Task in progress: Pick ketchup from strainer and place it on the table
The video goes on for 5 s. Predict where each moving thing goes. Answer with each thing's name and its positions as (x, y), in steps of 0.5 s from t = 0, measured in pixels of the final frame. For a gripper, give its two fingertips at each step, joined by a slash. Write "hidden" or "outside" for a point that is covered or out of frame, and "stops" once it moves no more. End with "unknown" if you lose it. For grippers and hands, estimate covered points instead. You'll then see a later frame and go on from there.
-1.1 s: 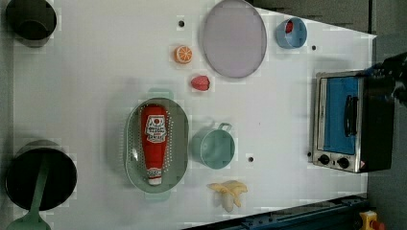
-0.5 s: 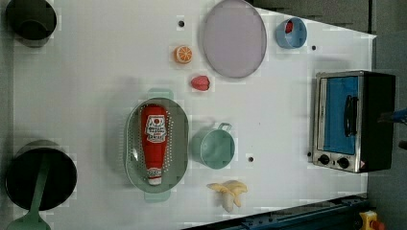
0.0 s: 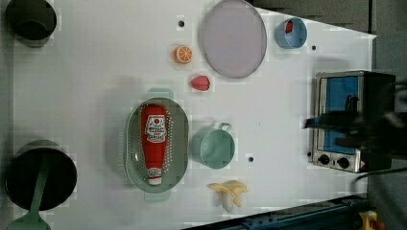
red ketchup bottle: (155, 142) (155, 142) (155, 142) (155, 142) (155, 142) (155, 141) (158, 139) (183, 133) (229, 116) (291, 101) (334, 94)
black robot gripper: (303, 126)/(307, 122) (236, 144)/(235, 140) (180, 158)/(175, 154) (163, 159)/(156, 155) (156, 157)/(146, 155) (157, 146)/(143, 146) (160, 146)/(147, 144) (181, 141)/(170, 139) (224, 123)/(217, 119) (283, 104)/(284, 100) (324, 94)/(332, 90)

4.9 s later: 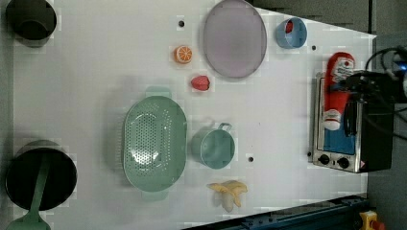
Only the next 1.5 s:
red ketchup bottle: (338, 90) (322, 107) (294, 117) (272, 120)
black robot gripper: (328, 90)/(336, 86) (313, 106)/(321, 103) (287, 116)/(295, 113) (271, 116)/(281, 113)

